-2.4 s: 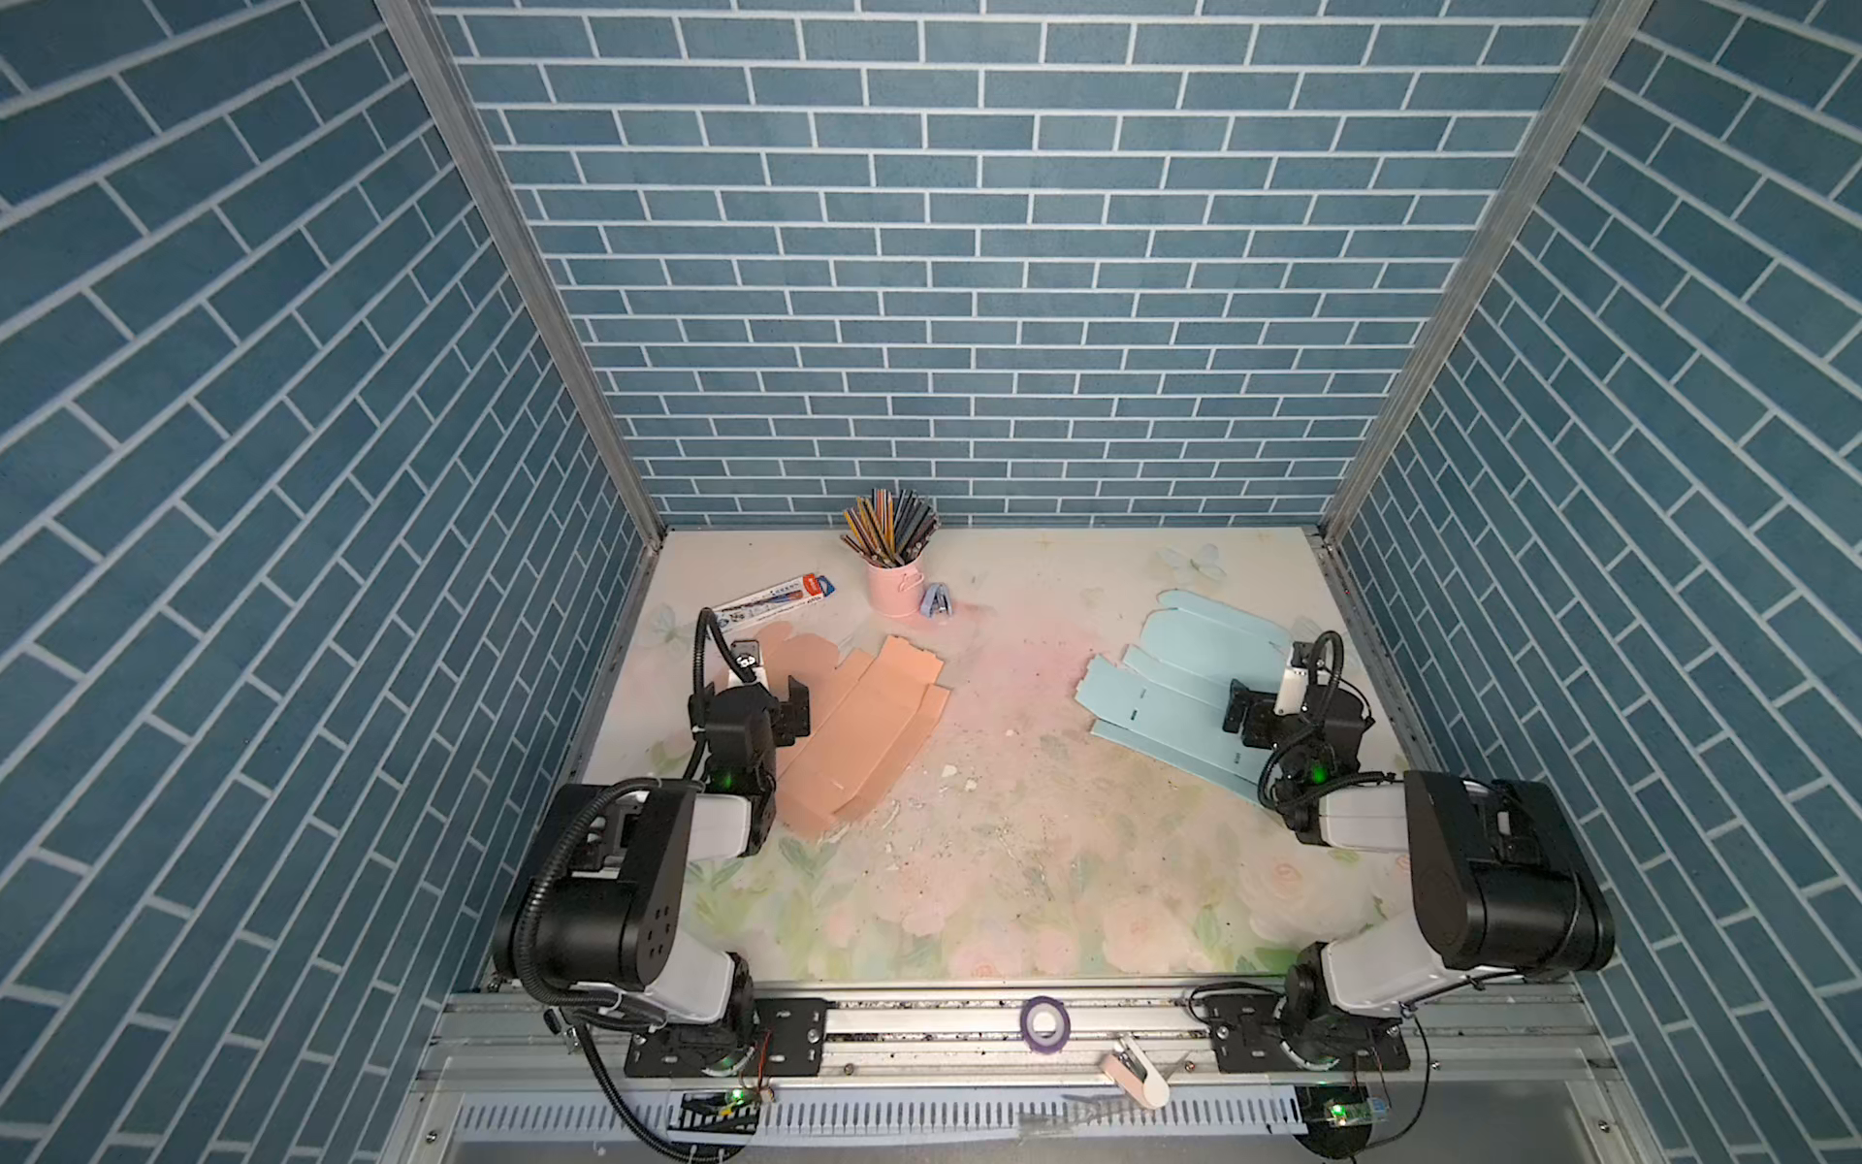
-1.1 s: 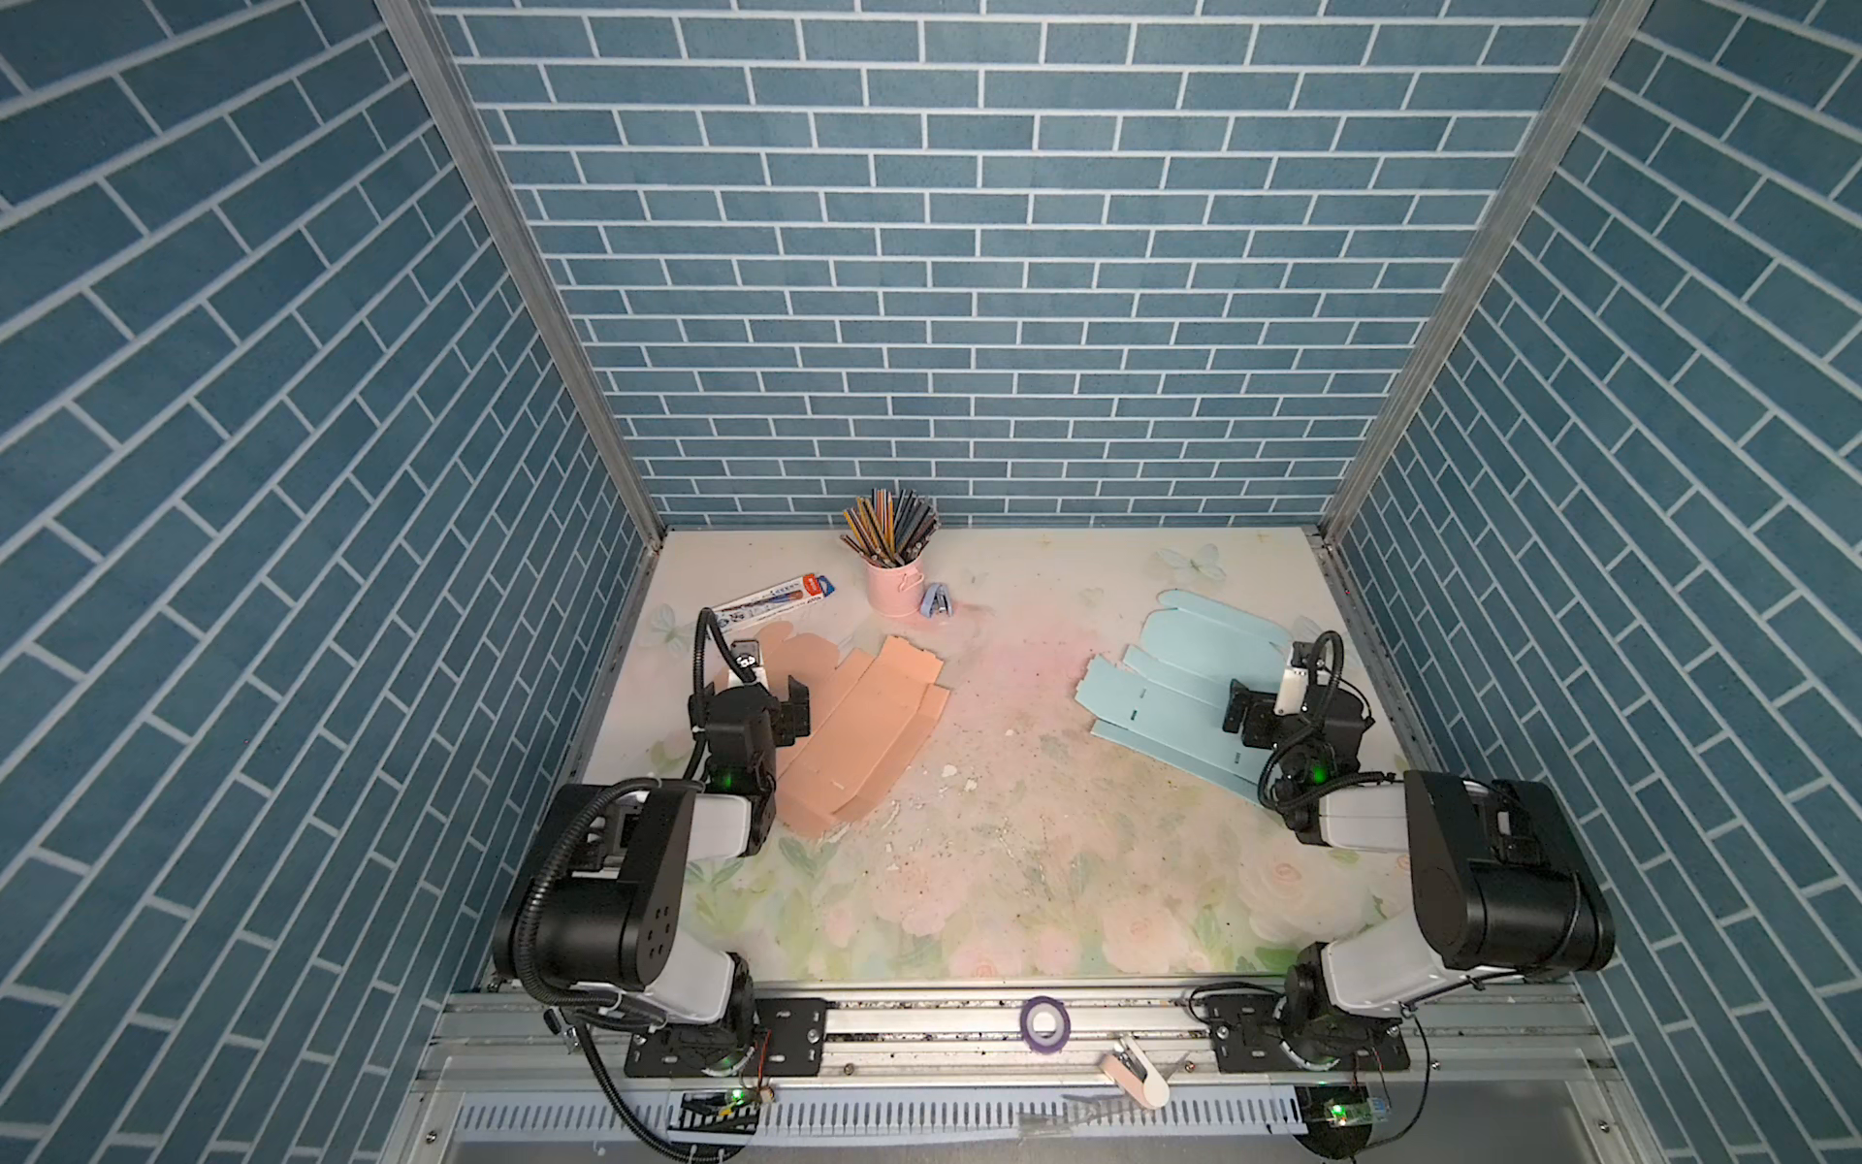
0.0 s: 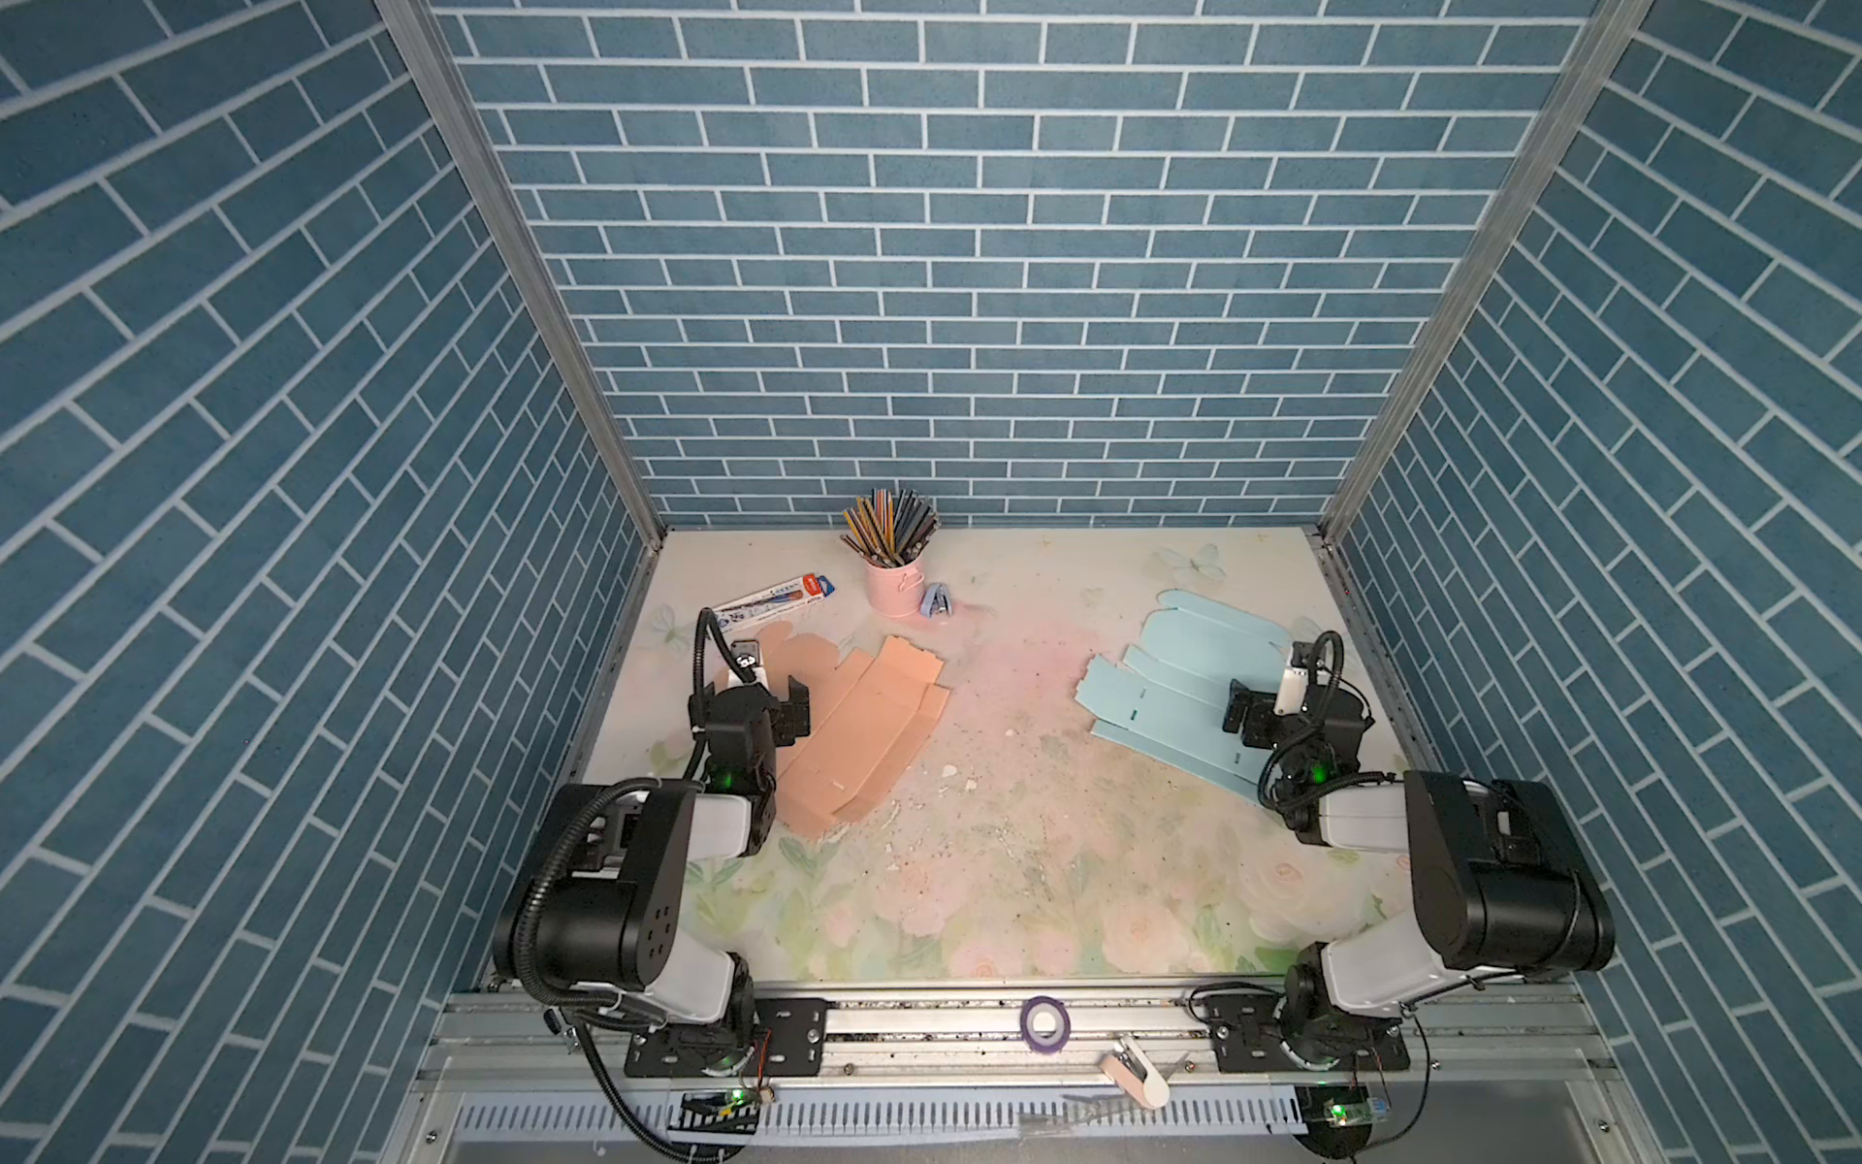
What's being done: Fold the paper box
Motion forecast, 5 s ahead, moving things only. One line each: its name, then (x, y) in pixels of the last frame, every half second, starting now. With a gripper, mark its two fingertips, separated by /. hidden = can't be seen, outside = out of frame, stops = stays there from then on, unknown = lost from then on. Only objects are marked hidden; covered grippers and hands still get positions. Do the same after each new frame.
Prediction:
orange paper box blank: (832, 725) (832, 725) (832, 725) (832, 725) (832, 725) (832, 725) (836, 727) (859, 739) (908, 765) (917, 775) (937, 794)
robot's left gripper: (716, 685)/(788, 681) (716, 685)/(788, 681) (716, 685)/(788, 681) (719, 683)/(791, 679) (711, 658)/(787, 648) (820, 722)/(883, 713) (846, 751)/(907, 741) (884, 770)/(947, 763) (918, 762)/(978, 753) (873, 765)/(932, 754) (901, 814)/(961, 806)
robot's right gripper: (1235, 684)/(1305, 692) (1235, 684)/(1305, 692) (1235, 684)/(1305, 692) (1235, 684)/(1305, 691) (1222, 662)/(1295, 669) (1093, 680)/(1159, 679) (1053, 720)/(1115, 717) (1030, 726)/(1087, 723) (1030, 736)/(1086, 740) (1029, 760)/(1083, 764) (1010, 772)/(1056, 780)

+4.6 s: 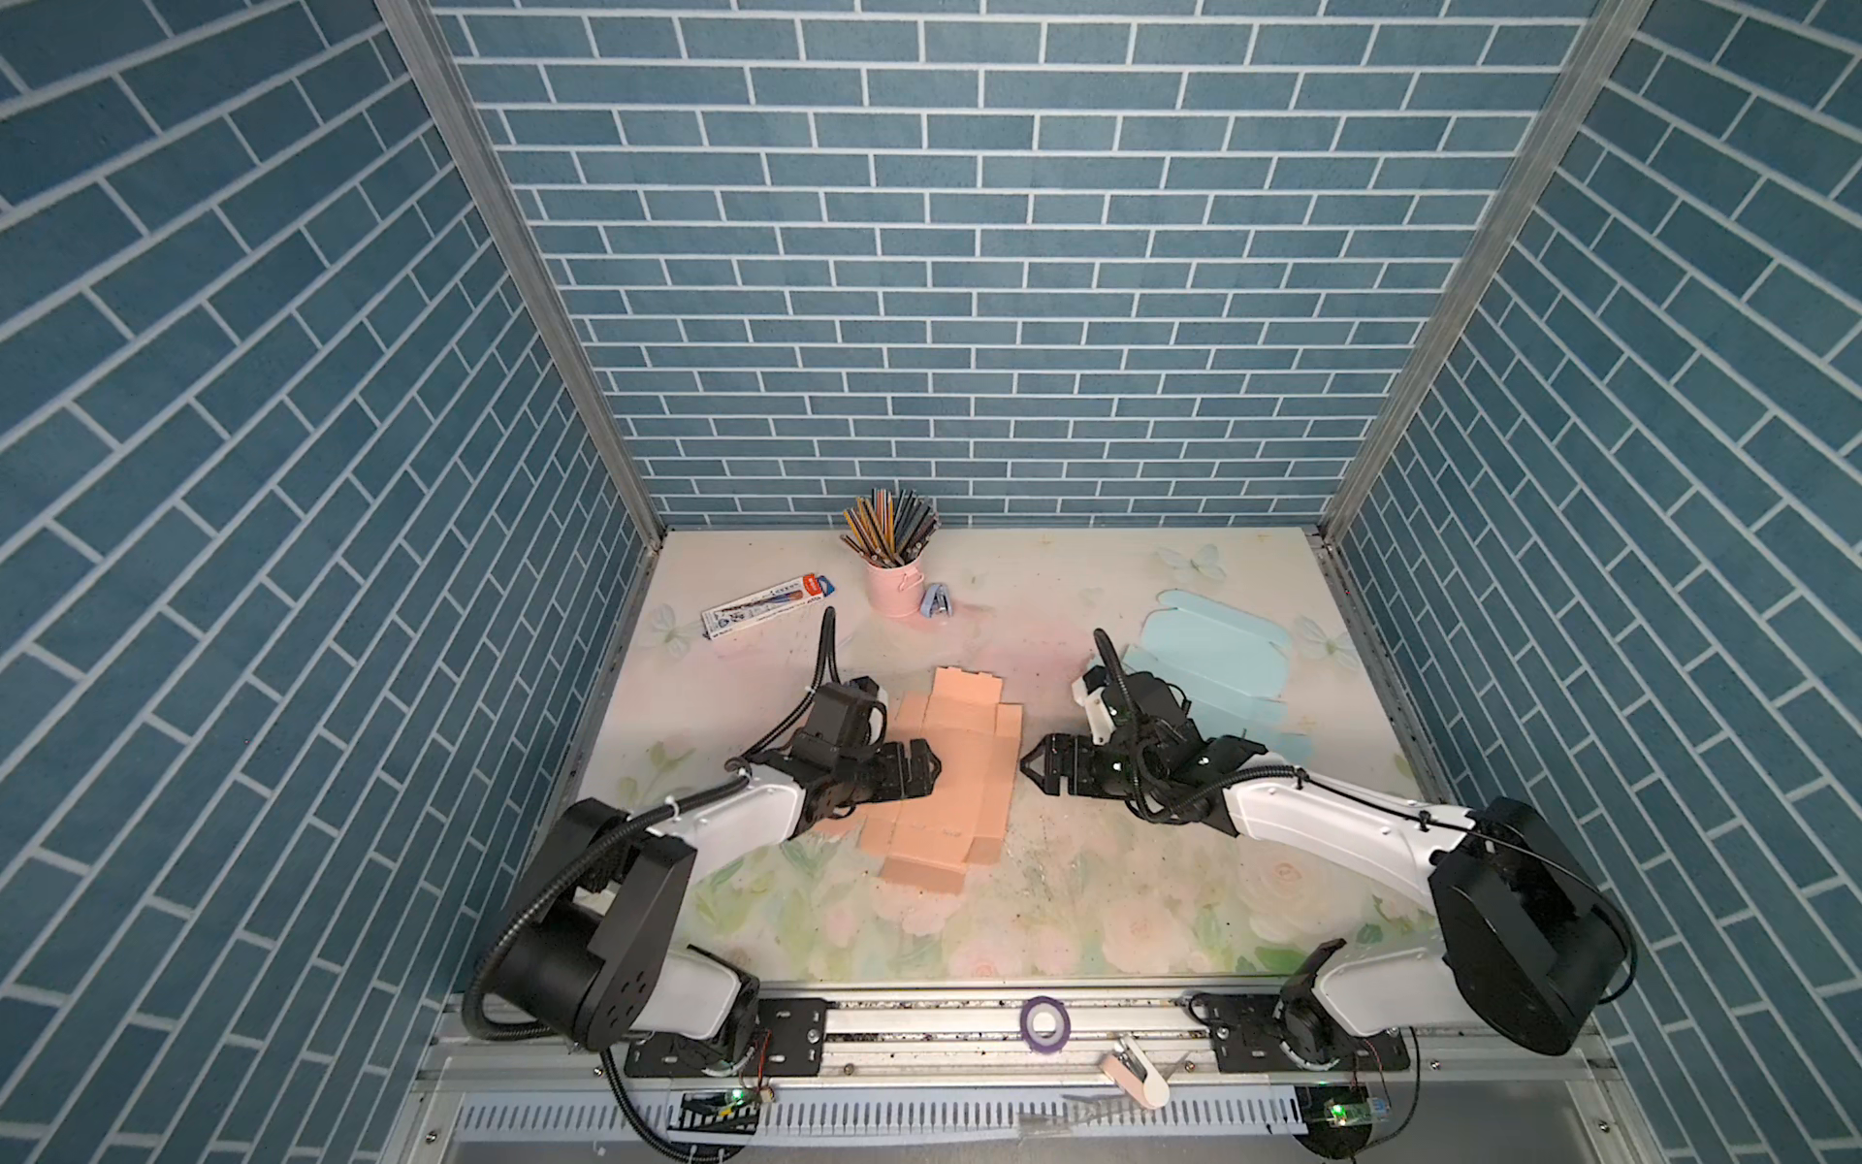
robot's left gripper: (880, 778)/(939, 769) (895, 817)/(957, 808) (865, 814)/(924, 804) (878, 824)/(917, 819) (886, 823)/(918, 819) (887, 823)/(918, 821) (886, 824)/(917, 822) (886, 825)/(916, 823) (886, 827)/(917, 825) (886, 811)/(915, 809) (930, 692)/(930, 692)
robot's right gripper: (1024, 763)/(1076, 769) (1005, 769)/(1050, 776) (991, 741)/(1034, 740) (994, 757)/(1035, 755) (991, 764)/(1027, 763) (989, 769)/(1021, 770) (994, 767)/(1009, 768) (999, 772)/(1007, 773) (1010, 780)/(1017, 779) (1027, 768)/(1029, 768) (1036, 756)/(1037, 755)

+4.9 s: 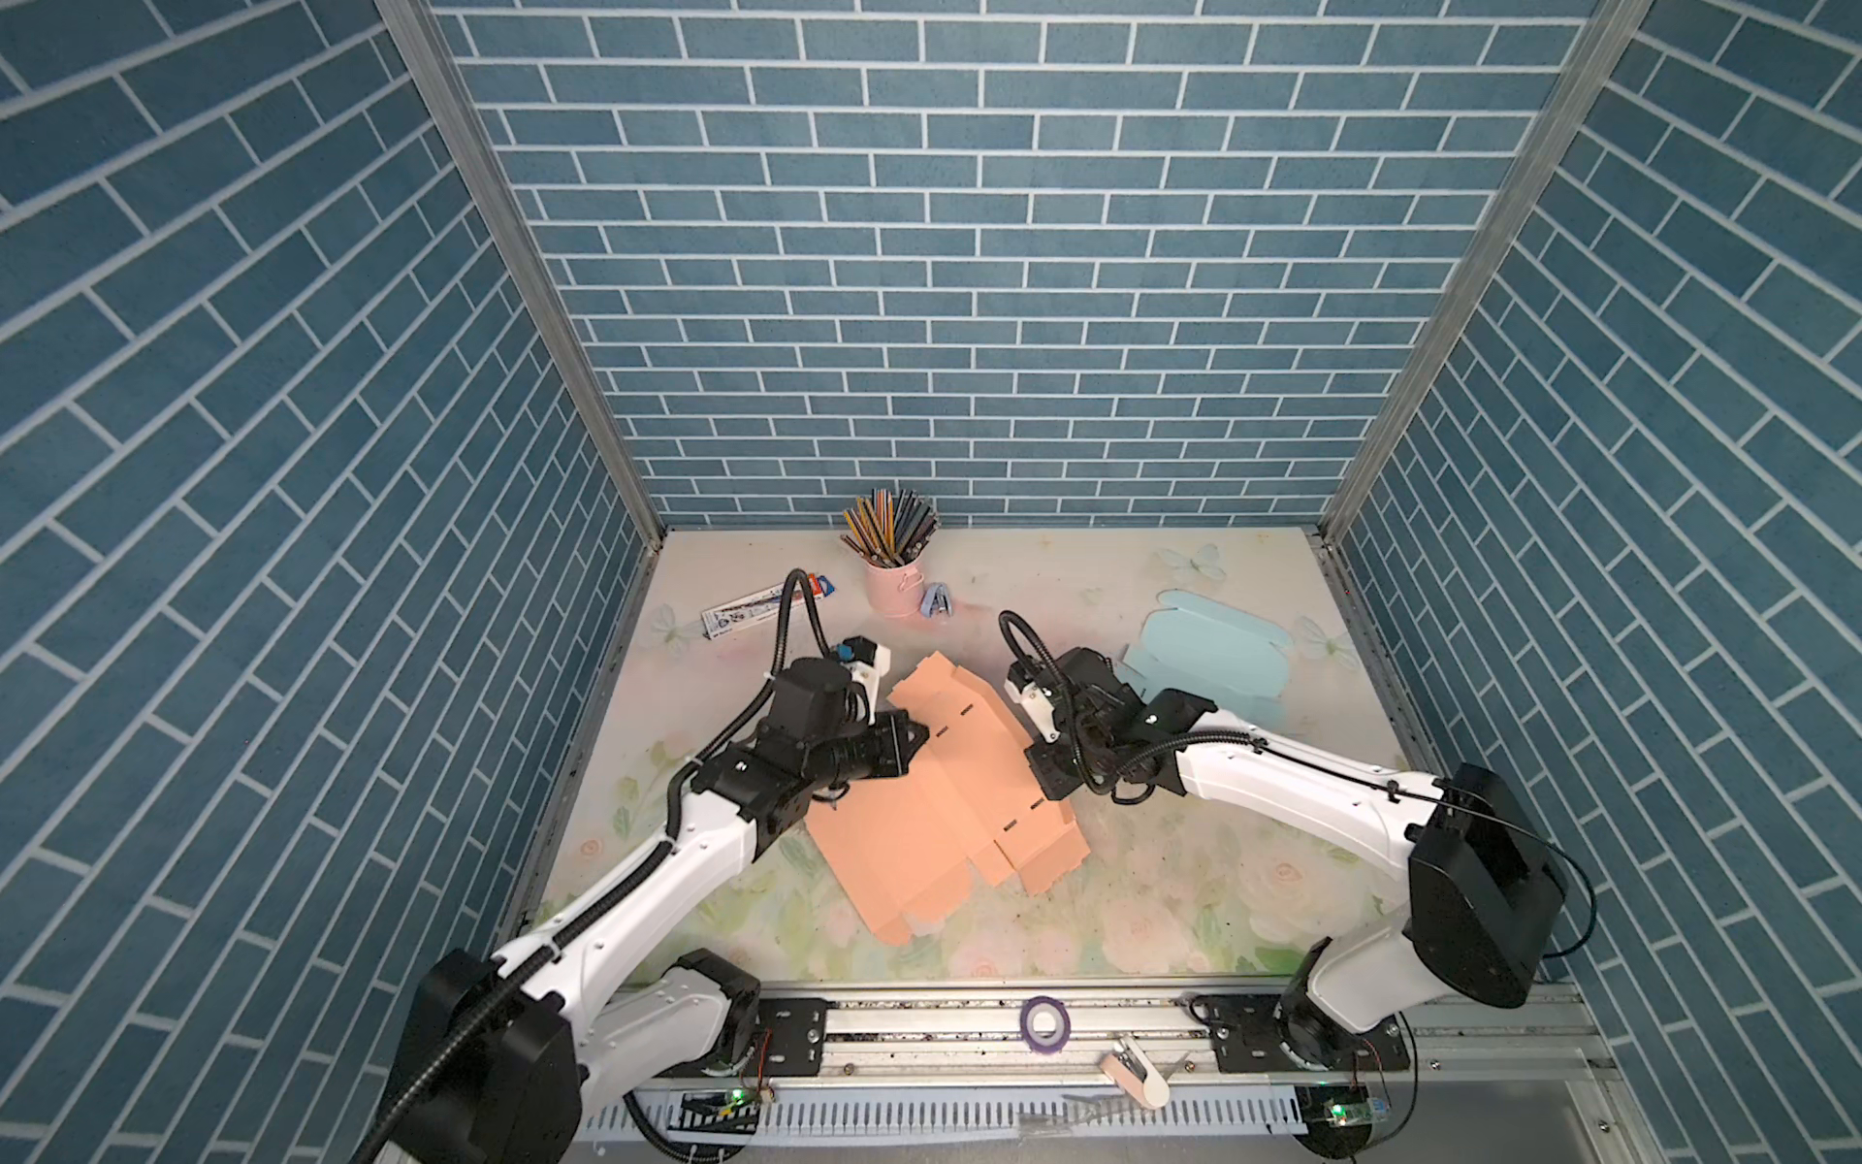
orange paper box blank: (940, 797) (949, 815) (950, 816) (951, 817) (957, 809) (957, 806) (966, 809) (969, 815) (966, 806) (983, 799) (989, 809)
robot's left gripper: (926, 732)/(926, 732) (945, 661)/(946, 661) (954, 667)/(954, 667) (973, 692)/(974, 692) (884, 748)/(908, 740) (887, 755)/(917, 744) (919, 758)/(934, 755) (928, 768)/(945, 767) (928, 762)/(947, 761) (877, 726)/(894, 722) (838, 700)/(852, 692)

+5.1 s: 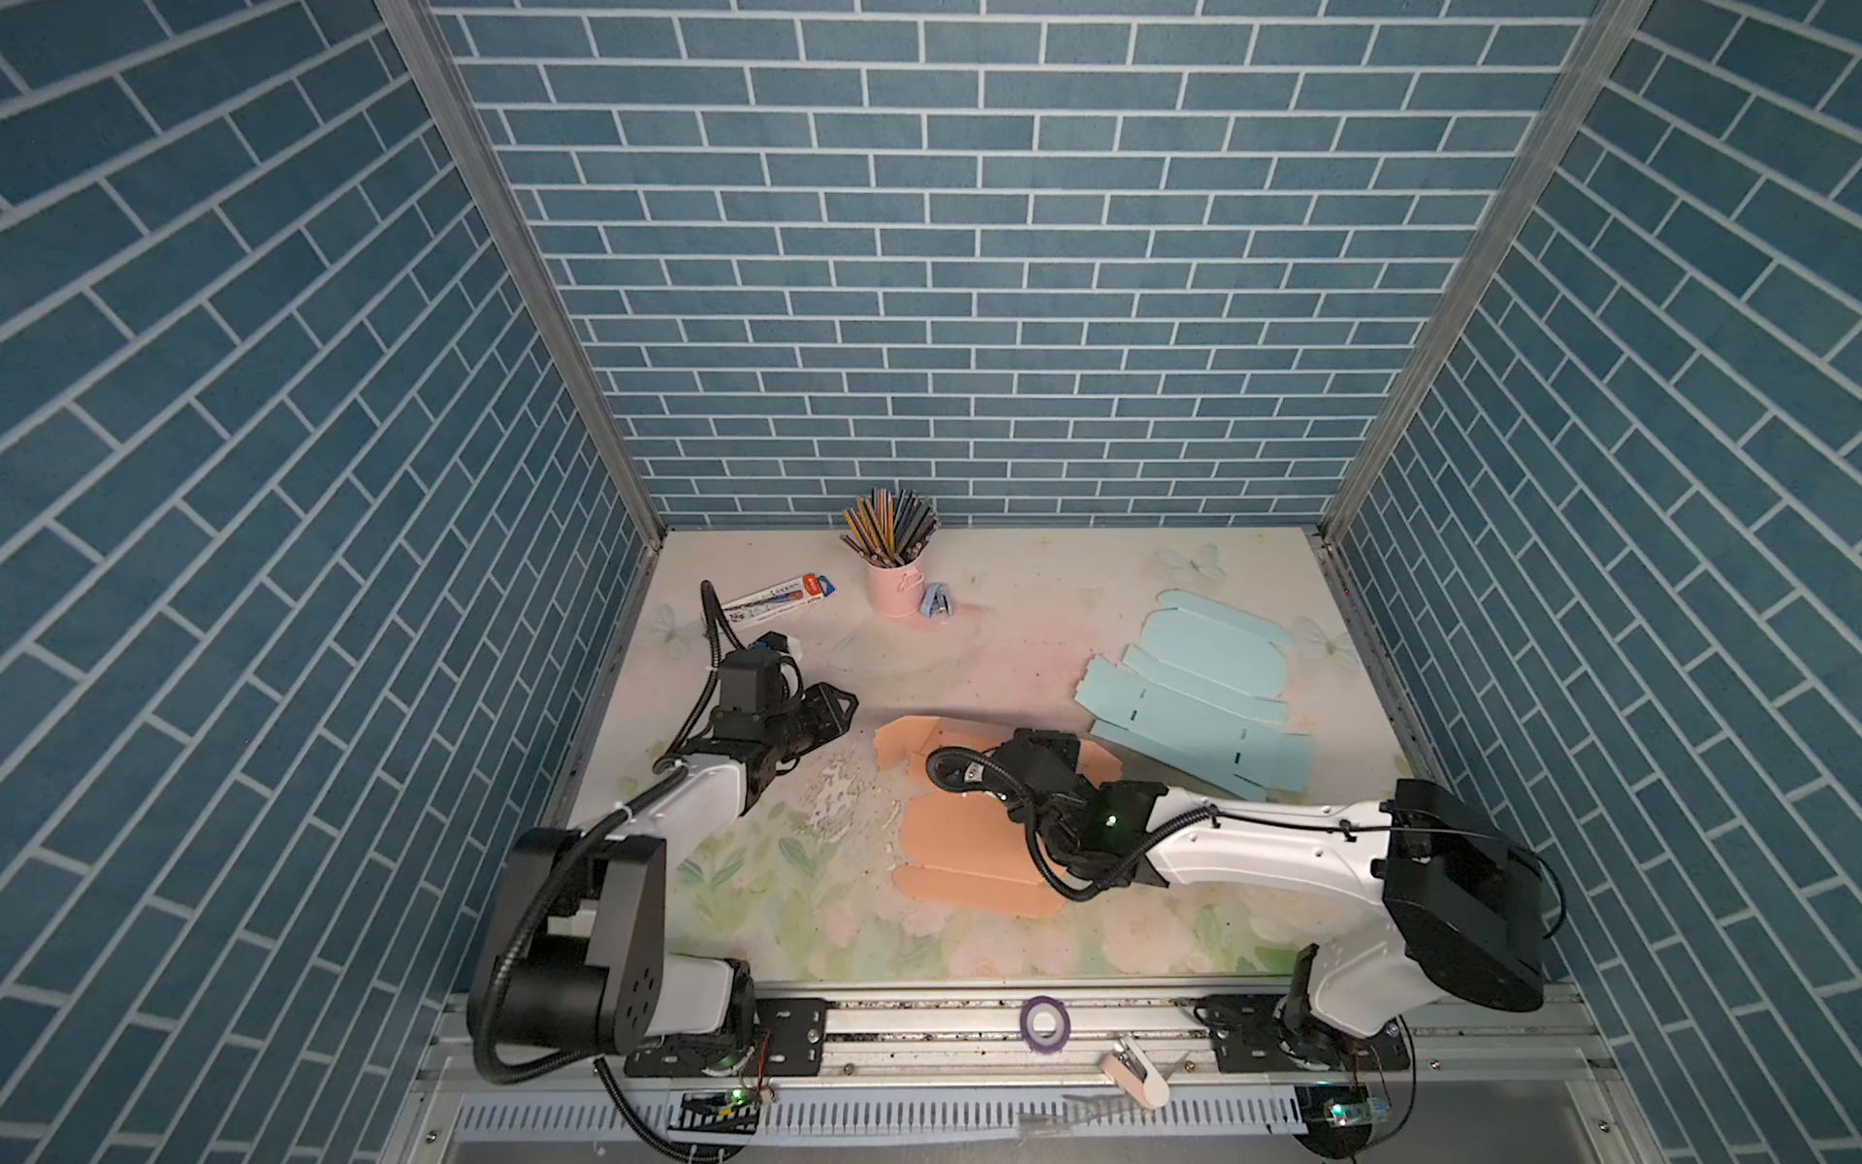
orange paper box blank: (989, 812) (992, 818) (994, 824) (997, 830) (998, 837) (993, 843) (982, 852) (969, 853) (963, 850) stops
robot's left gripper: (842, 707)/(856, 700) (876, 729)/(891, 724) (897, 759)/(914, 756) (900, 786)/(920, 786) (901, 789)/(925, 794) (909, 784)/(930, 792) (909, 782)/(921, 786) stops
robot's right gripper: (1022, 737)/(1022, 735) (1013, 738)/(1013, 737) (1011, 738)/(1011, 737) (1008, 747)/(1009, 746) (1001, 758)/(1001, 757) (994, 768)/(994, 766) (986, 796)/(987, 777) (978, 820)/(1009, 761) (968, 725)/(1006, 699) (941, 763)/(971, 747) (945, 770)/(963, 762)

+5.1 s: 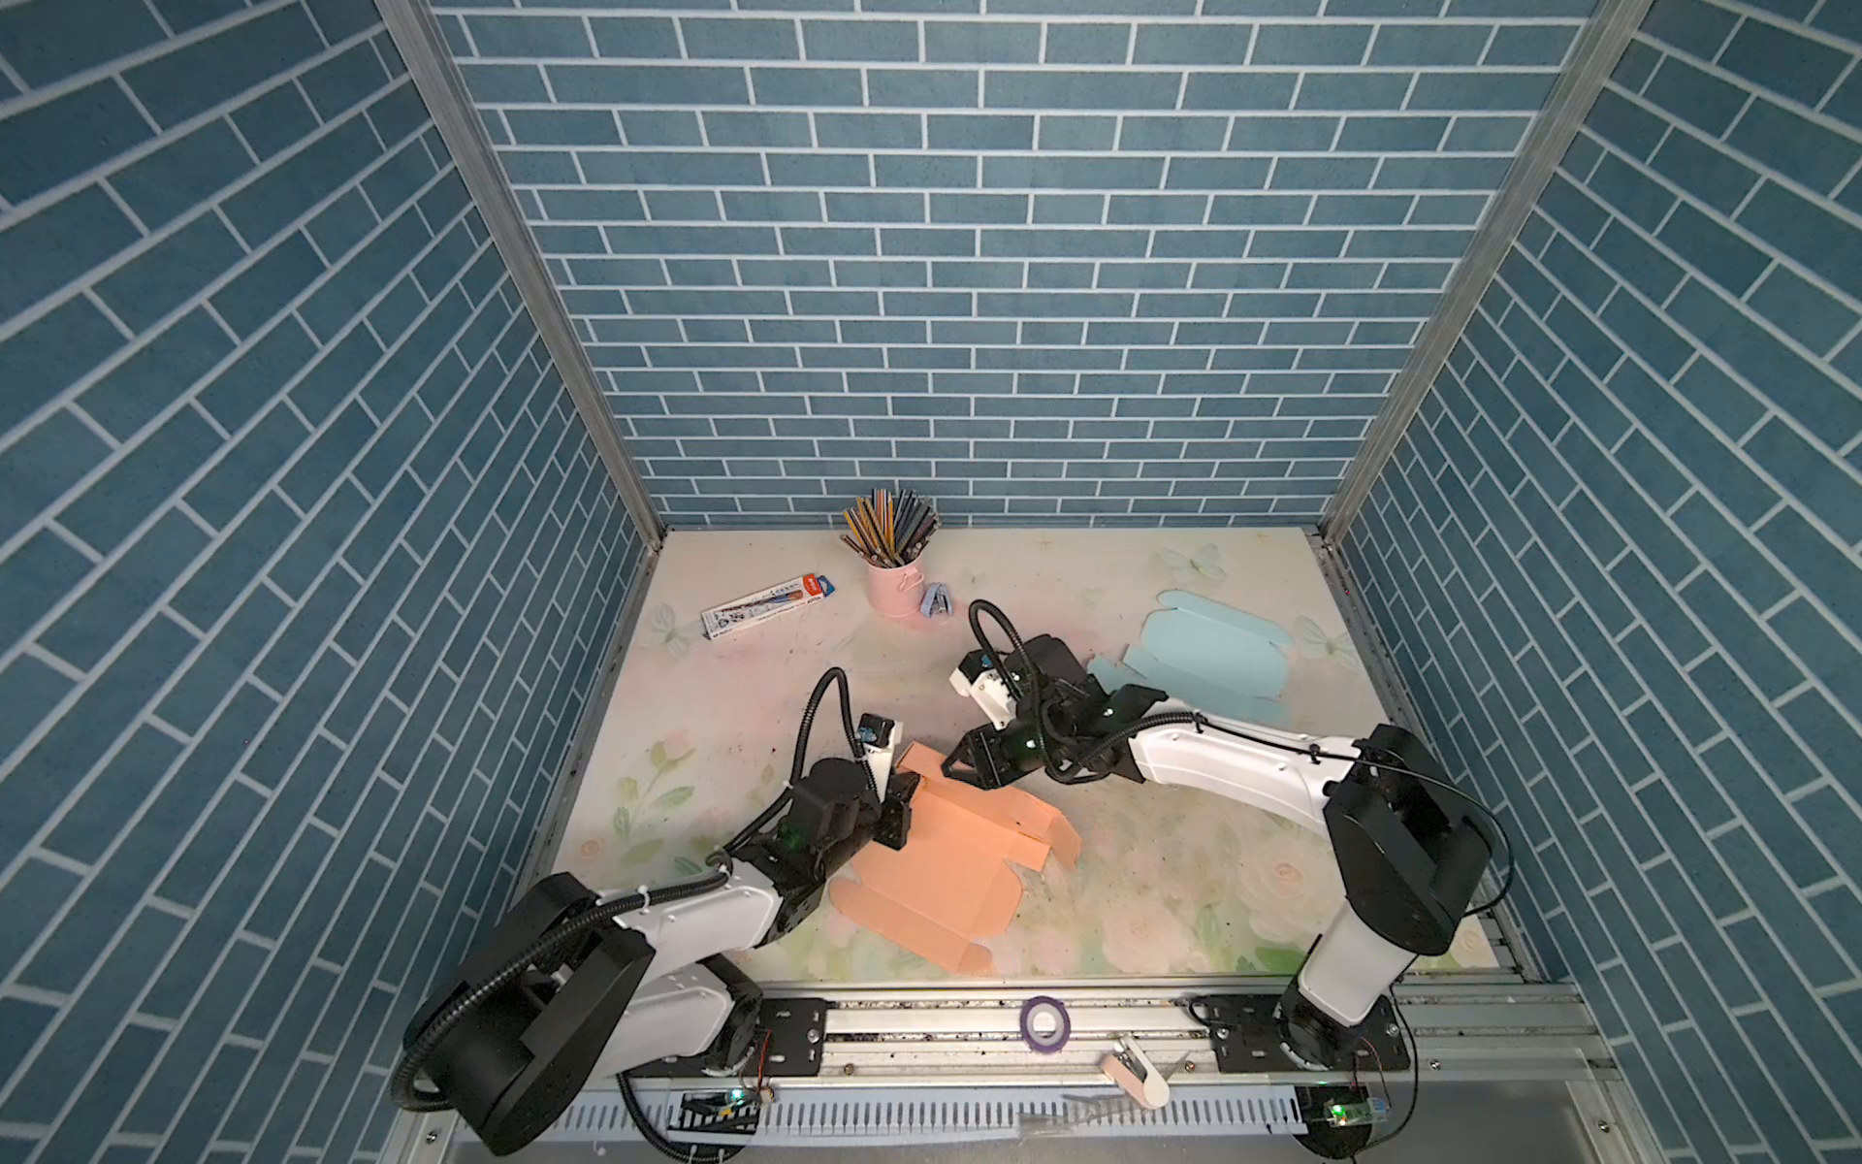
orange paper box blank: (949, 856) (940, 856) (935, 858) (934, 857) (922, 864) (924, 864) (926, 863) (941, 845) (952, 828) (954, 818) (951, 810)
robot's right gripper: (944, 769)/(961, 762) (942, 774)/(958, 769) (938, 776)/(954, 772) (929, 780)/(945, 778) (927, 783)/(942, 782) (927, 780)/(942, 779) (926, 782)/(941, 781) (929, 781)/(944, 779) (988, 677)/(1005, 669) (1027, 722)/(1027, 722) (1005, 732)/(1006, 732)

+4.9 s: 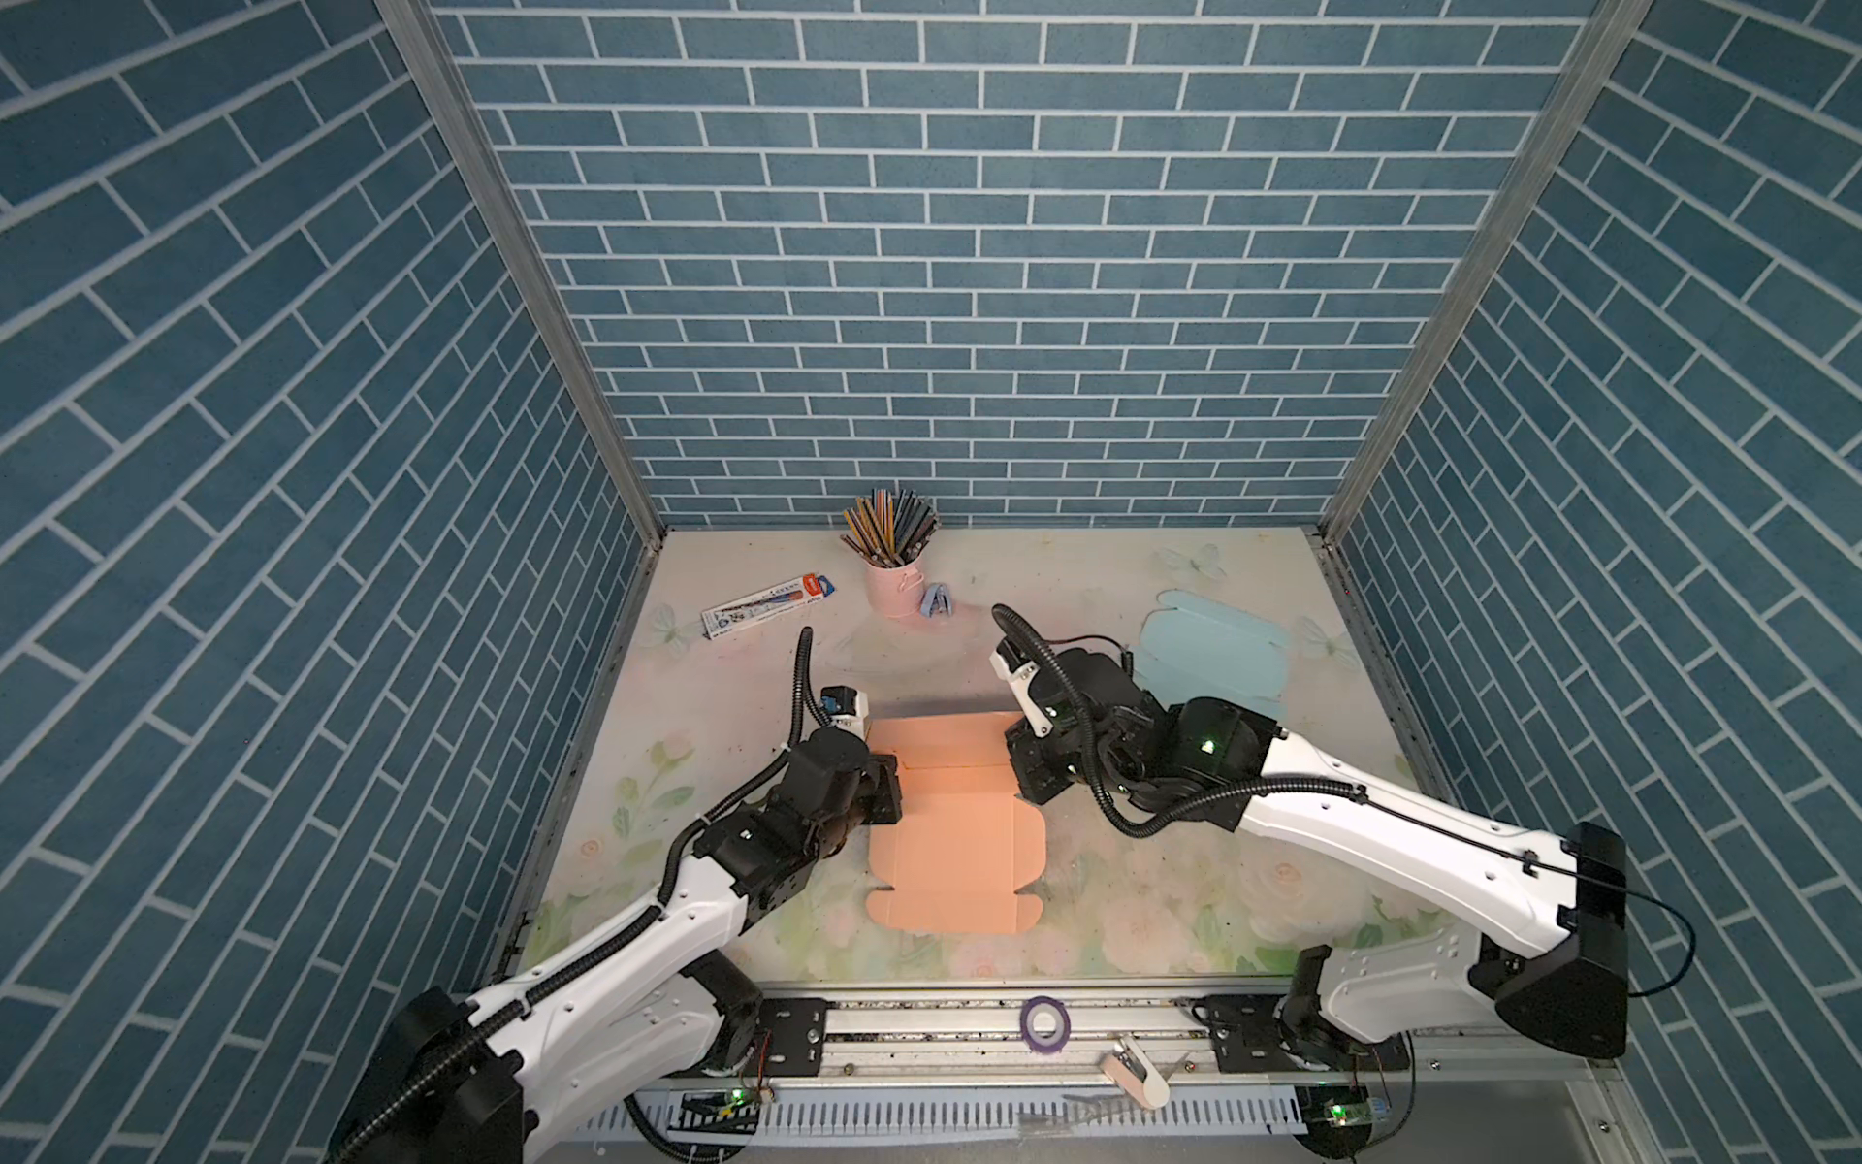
orange paper box blank: (954, 818) (944, 790) (933, 762) (940, 751) (942, 751) (941, 755) (940, 761) (942, 787) stops
robot's left gripper: (891, 762)/(895, 762) (894, 760)/(898, 759) (867, 732)/(870, 731) (872, 715)/(875, 714) (882, 713)/(884, 713) (882, 718)/(884, 718) (878, 716)/(881, 715) (898, 722)/(900, 722) (903, 729)/(905, 730) (893, 726)/(896, 726) (881, 731)/(884, 731)
robot's right gripper: (1010, 733)/(1011, 732) (978, 730)/(978, 730) (1020, 726)/(1049, 700) (1042, 724)/(1071, 705) (1003, 700)/(1026, 681) (985, 696)/(1009, 681) (1043, 704)/(1069, 677) (1047, 703)/(1068, 675) (1007, 740)/(1021, 713) (991, 747)/(1009, 717) (963, 751)/(982, 725)

